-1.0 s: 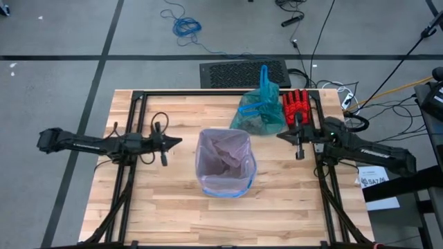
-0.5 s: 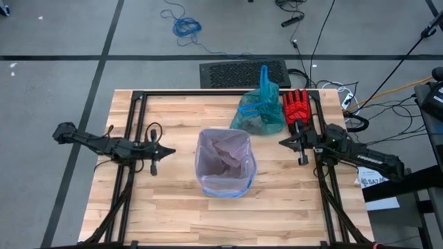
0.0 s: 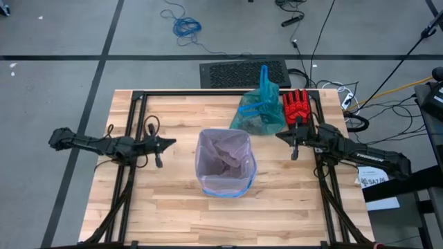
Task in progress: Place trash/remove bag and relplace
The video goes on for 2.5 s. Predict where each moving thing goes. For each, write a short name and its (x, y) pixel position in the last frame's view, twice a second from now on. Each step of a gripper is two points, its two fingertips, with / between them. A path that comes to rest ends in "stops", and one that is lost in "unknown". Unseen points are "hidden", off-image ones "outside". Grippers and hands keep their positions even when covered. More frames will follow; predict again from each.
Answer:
robot's left gripper: (178, 144)/(178, 144) (175, 135)/(175, 135) stops

